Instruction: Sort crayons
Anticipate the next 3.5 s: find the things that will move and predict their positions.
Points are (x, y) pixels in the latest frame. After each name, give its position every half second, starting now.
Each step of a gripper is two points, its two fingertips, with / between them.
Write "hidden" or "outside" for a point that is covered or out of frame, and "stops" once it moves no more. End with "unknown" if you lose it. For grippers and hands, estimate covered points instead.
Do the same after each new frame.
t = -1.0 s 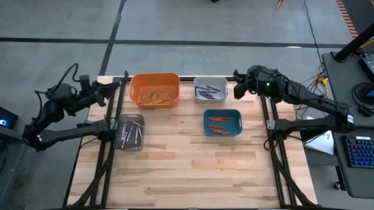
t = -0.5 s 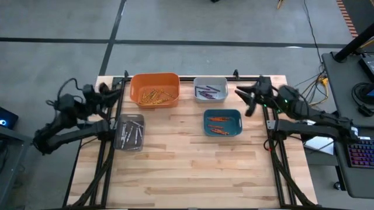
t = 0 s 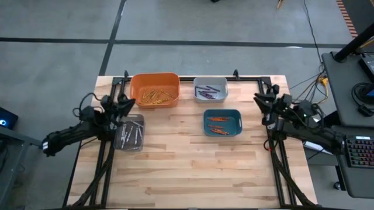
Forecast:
robot's left gripper: (136, 100)/(136, 101) (148, 114)/(148, 115) (152, 117)/(152, 119) stops
robot's right gripper: (246, 98)/(246, 95) (236, 109)/(237, 106) (235, 109)/(236, 107) stops

